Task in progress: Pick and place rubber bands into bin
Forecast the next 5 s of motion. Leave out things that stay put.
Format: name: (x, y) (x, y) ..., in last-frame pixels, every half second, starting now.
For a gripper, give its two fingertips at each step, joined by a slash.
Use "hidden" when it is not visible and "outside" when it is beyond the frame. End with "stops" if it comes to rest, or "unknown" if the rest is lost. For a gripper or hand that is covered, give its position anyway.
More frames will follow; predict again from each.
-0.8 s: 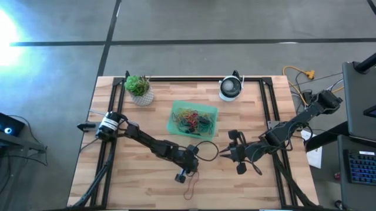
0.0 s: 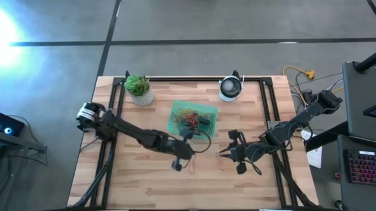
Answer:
red rubber band: (192, 164) (192, 133) (192, 119) stops
robot's left gripper: (195, 153)/(195, 153) (193, 119)/(193, 119) (190, 114)/(190, 114) (189, 108)/(189, 108) (191, 108)/(191, 108) (191, 109)/(192, 111) (192, 108)/(193, 112) (181, 112)/(181, 116) (162, 115)/(162, 120) (159, 117)/(159, 121) (156, 119)/(156, 124)
robot's right gripper: (220, 155)/(220, 153) (220, 155)/(220, 153) (221, 155)/(220, 152) (220, 155)/(220, 153) (220, 155)/(220, 153) (220, 155)/(220, 153) (219, 154)/(219, 151) (222, 140)/(222, 138) (232, 135)/(232, 133) (236, 131)/(236, 129) (236, 131)/(236, 130)

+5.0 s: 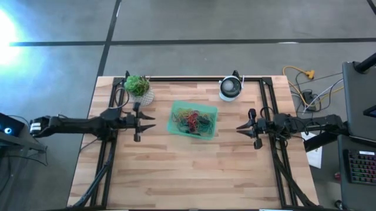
robot's left gripper: (156, 119)/(156, 124) (149, 120)/(149, 125) (150, 127)/(150, 132) stops
robot's right gripper: (236, 131)/(236, 130) (236, 131)/(236, 130) (236, 132)/(236, 130) (236, 131)/(236, 129) (239, 131)/(239, 129) (239, 126)/(239, 124) stops

